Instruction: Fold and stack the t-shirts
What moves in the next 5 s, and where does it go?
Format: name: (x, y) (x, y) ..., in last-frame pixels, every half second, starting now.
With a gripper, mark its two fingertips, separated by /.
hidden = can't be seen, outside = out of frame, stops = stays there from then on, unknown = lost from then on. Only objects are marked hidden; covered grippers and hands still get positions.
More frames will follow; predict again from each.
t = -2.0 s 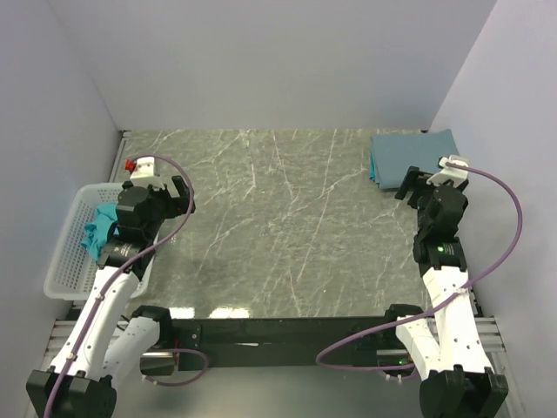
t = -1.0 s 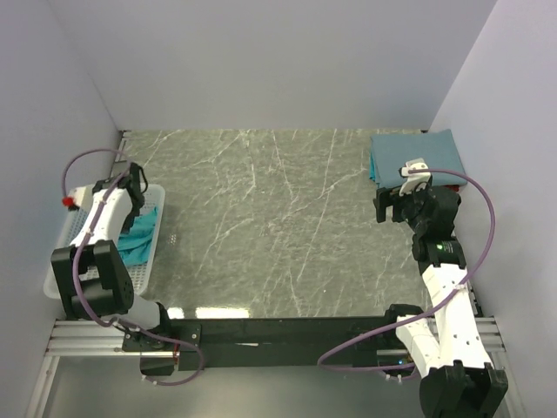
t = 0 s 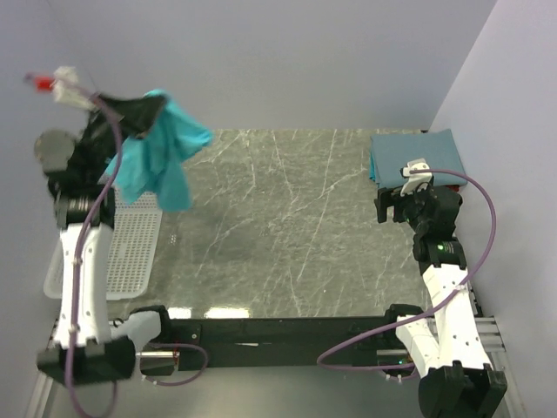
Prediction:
turquoise t-shirt: (158, 152) (263, 190) (270, 223) (266, 230) (266, 230) (266, 230) (266, 230) (278, 230) (351, 240) (326, 211) (284, 252)
robot's left gripper: (166, 96)/(166, 96) (262, 126)/(262, 126) (236, 168)/(260, 166) (251, 235)/(261, 250) (261, 270)/(264, 288) (249, 262)/(252, 275) (248, 264)/(248, 264) (264, 243)/(264, 243) (365, 203)/(365, 203) (247, 160)/(247, 160) (185, 211)/(198, 202)
robot's right gripper: (376, 199)/(405, 191) (378, 198)/(407, 190) (362, 216)/(385, 200) (323, 262)/(325, 235) (315, 253)/(308, 227) (304, 252)/(296, 233) (300, 237)/(300, 237) (319, 202)/(319, 202) (414, 125)/(414, 125) (321, 73)/(321, 73) (265, 168)/(281, 154)

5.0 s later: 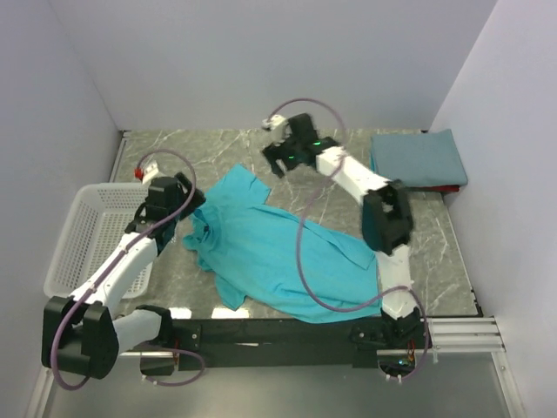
robot's left gripper: (182, 206)/(202, 192) (202, 167)/(226, 163) (213, 186)/(237, 188) (210, 183)/(235, 187) (208, 182)/(233, 185) (207, 181)/(233, 184) (208, 181)/(233, 185) (208, 181)/(233, 185) (207, 180)/(232, 184) (217, 168)/(235, 166) (225, 168)/(240, 172)
robot's right gripper: (273, 170)/(288, 155) (337, 223)/(345, 212) (359, 268)/(365, 258) (361, 265)/(363, 262) (358, 230)/(359, 229) (360, 240)/(363, 235) (361, 240)/(364, 234) (362, 237)/(362, 237) (361, 184)/(380, 168) (346, 199)/(359, 188) (342, 200)/(354, 189)

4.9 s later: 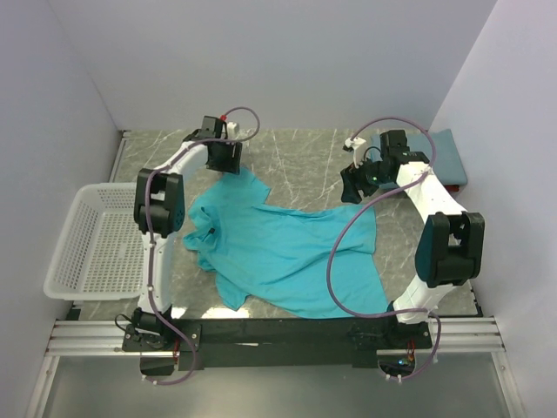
robot's left gripper: (224, 171)/(240, 173) (235, 166)/(242, 168) (232, 163)/(241, 167) (226, 157)/(236, 158) (235, 163)/(243, 164) (237, 164)/(238, 164) (220, 174)/(220, 174) (198, 176)/(198, 176) stops
robot's right gripper: (342, 200)/(354, 189) (342, 200)/(355, 189) (343, 200)/(355, 190) (343, 201)/(355, 190) (343, 201)/(356, 190) (344, 201)/(356, 190) (348, 204)/(361, 193) (356, 215)/(370, 206) (360, 209)/(372, 202) (357, 202)/(367, 196) (358, 199)/(367, 194)

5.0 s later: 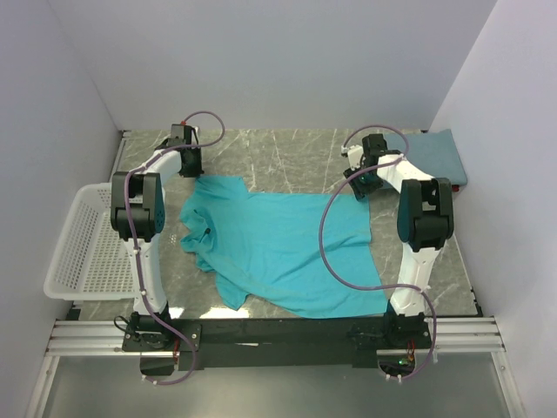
turquoise t-shirt: (281, 246) (281, 246) (281, 246) (281, 246) (281, 222) (280, 157) (252, 166) (270, 243) (276, 254) (276, 233) (275, 224)
robot's left gripper: (200, 176)/(200, 176) (200, 176)/(200, 176) (200, 176)/(200, 176) (200, 176)/(200, 176) (199, 170)/(199, 170) (169, 87)/(169, 87) (3, 89)/(3, 89) (88, 92)/(88, 92) (192, 143)/(192, 143) (195, 148)/(195, 148) (192, 125)/(192, 125)
robot's right gripper: (358, 199)/(367, 194) (361, 199)/(369, 195) (363, 199)/(366, 197) (364, 198)/(364, 198) (367, 190)/(367, 190) (405, 104)/(405, 104) (525, 132)/(525, 132) (461, 115)/(461, 115) (359, 156)/(359, 156) (342, 157)/(342, 157) (352, 145)/(352, 145)

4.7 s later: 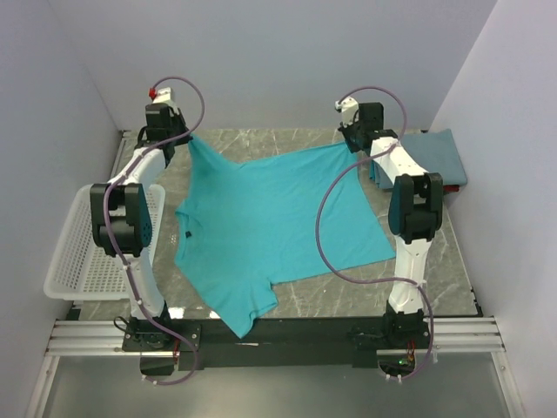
turquoise t-shirt: (276, 223) (274, 225) (274, 226) (274, 228) (274, 229) (274, 231) stops
robot's left gripper: (190, 131)/(190, 131) (196, 138)/(196, 138) (192, 149)/(192, 149) (190, 160)/(190, 160) (191, 171)/(191, 171) (191, 174)/(191, 174) (194, 180)/(194, 180) (200, 196)/(200, 196) (202, 204)/(202, 204) (209, 215)/(209, 215) (199, 218)/(213, 215)
robot's right gripper: (350, 143)/(350, 143) (350, 154)/(350, 154) (356, 157)/(356, 157) (358, 159)/(358, 159) (359, 159)/(359, 159) (359, 163)/(359, 163) (360, 172)/(360, 172) (362, 187)/(378, 176) (355, 182)/(366, 174) (353, 185)/(364, 177) (346, 185)/(356, 176)

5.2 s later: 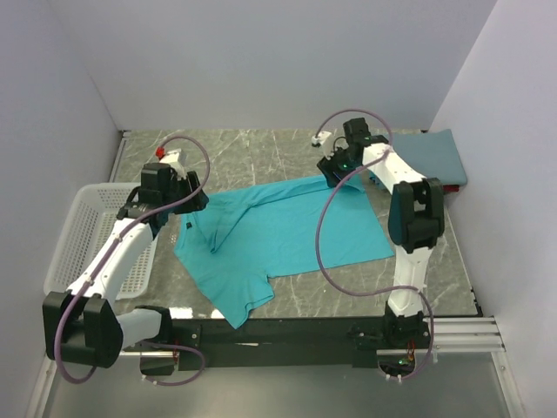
robot's left gripper: (192, 201)/(208, 199) (184, 193)/(196, 191) (188, 198)/(196, 196) (189, 193)/(193, 192) (183, 193)/(183, 193) (173, 185)/(178, 183) (167, 163)/(178, 158) (197, 210)/(207, 207) (203, 217)/(214, 215) (210, 214)/(221, 213) (214, 217)/(219, 217)
robot's right gripper: (329, 186)/(337, 176) (329, 191)/(336, 182) (329, 192)/(337, 183) (332, 193)/(339, 184) (333, 193)/(340, 184) (336, 192)/(344, 184) (338, 188)/(343, 180) (344, 188)/(345, 185) (350, 193)/(350, 193) stops

